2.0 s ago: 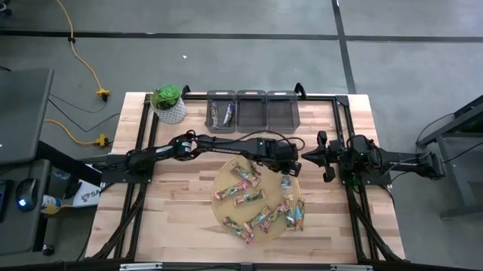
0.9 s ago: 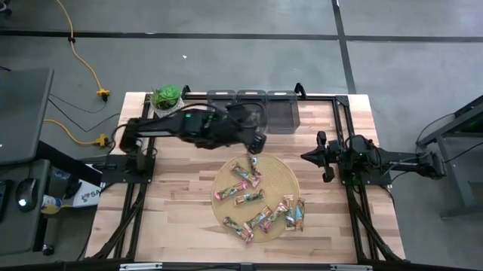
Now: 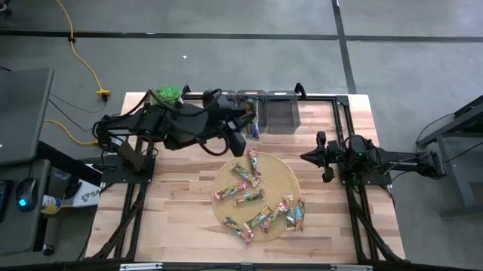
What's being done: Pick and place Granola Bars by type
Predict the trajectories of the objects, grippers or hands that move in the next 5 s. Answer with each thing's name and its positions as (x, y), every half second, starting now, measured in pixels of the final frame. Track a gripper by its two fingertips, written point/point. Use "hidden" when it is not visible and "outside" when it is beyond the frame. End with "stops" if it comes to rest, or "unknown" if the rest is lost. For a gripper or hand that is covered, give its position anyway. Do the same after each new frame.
blue granola bar: (252, 118) (230, 73) (222, 71) (220, 102) (215, 112) (218, 115) stops
robot's left gripper: (244, 104)/(248, 109) (222, 64)/(226, 67) (216, 67)/(220, 68) (220, 95)/(223, 96) (212, 103)/(216, 103) (217, 111)/(220, 112) (220, 111)/(223, 112) (219, 110)/(226, 112) (222, 95)/(228, 96) (212, 92)/(218, 96) (222, 106)/(227, 112)

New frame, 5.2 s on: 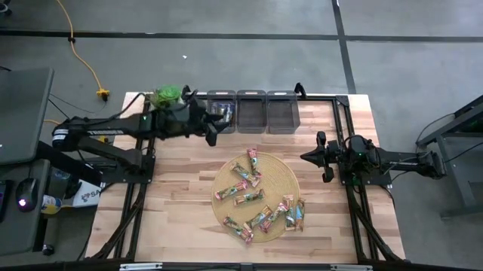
robot's left gripper: (222, 115)/(228, 120) (210, 134)/(214, 137) (192, 132)/(194, 135) (184, 130)/(185, 133) stops
robot's right gripper: (300, 157)/(300, 157) (300, 157)/(300, 157) (302, 155)/(302, 155) (309, 139)/(309, 139) (274, 135)/(274, 135) (254, 133)/(254, 133) (256, 154)/(258, 153) (249, 157)/(258, 154) (248, 164)/(258, 161) stops

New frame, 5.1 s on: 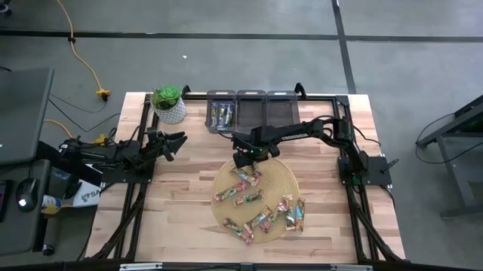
pink granola bar: (254, 163) (252, 164) (251, 164) (245, 162) (237, 159) (238, 161) stops
robot's right gripper: (250, 164)/(255, 163) (247, 162)/(253, 161) (247, 162)/(253, 160) (243, 163)/(246, 162) (227, 153)/(231, 152) (228, 154)/(231, 151) (225, 153)/(230, 144) (224, 159)/(231, 149) (226, 163)/(231, 153) (228, 160)/(231, 155) (227, 160)/(229, 157)

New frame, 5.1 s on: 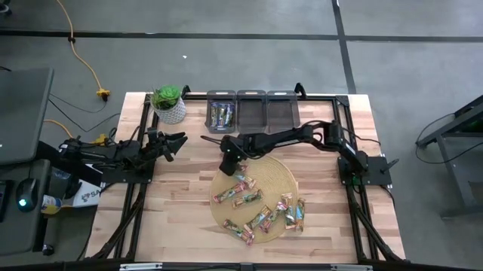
pink granola bar: (235, 162) (213, 147) (211, 116) (236, 101) (243, 106) (244, 111) (244, 115) stops
robot's right gripper: (225, 160)/(227, 157) (204, 149)/(206, 146) (196, 113)/(198, 110) (237, 87)/(240, 85) (240, 97)/(244, 96) (245, 103)/(248, 102) (243, 107)/(246, 106) (241, 114)/(245, 113) (239, 116)/(246, 113) (235, 104)/(242, 98) (222, 152)/(222, 141)

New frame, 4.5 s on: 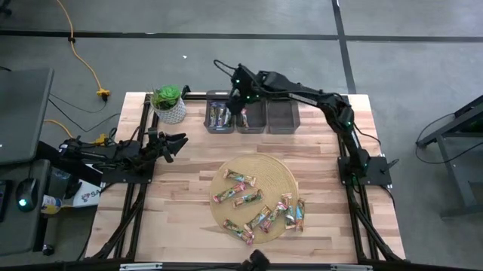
pink granola bar: (229, 192) (229, 192) (229, 192) (229, 192) (229, 192) (229, 192) (231, 190) (230, 191) (228, 183) (225, 170) (227, 155)
robot's right gripper: (235, 104)/(242, 98) (222, 152)/(222, 141) (237, 192)/(233, 182) (235, 198)/(230, 188) (229, 197)/(223, 188) (228, 199)/(223, 189) (228, 198)/(223, 189) (228, 197)/(225, 190) (227, 194)/(225, 191) (218, 188)/(217, 184) (210, 143)/(212, 139)

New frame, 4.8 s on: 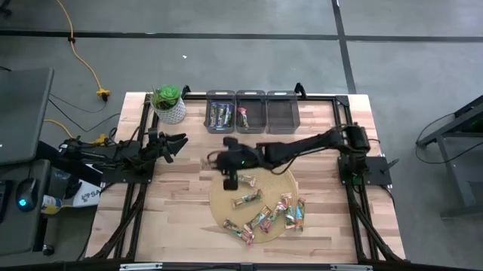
pink granola bar: (223, 163) (232, 144) (241, 125) (249, 111) (250, 113) stops
robot's right gripper: (211, 167)/(211, 162) (224, 104)/(227, 102) (251, 94)/(255, 94) (243, 107)/(246, 107) (246, 108)/(249, 108) (245, 111)/(250, 110) (231, 112)/(236, 107) (228, 121)/(231, 112) (241, 183)/(239, 171) (274, 210)/(267, 199) (271, 228)/(264, 220)

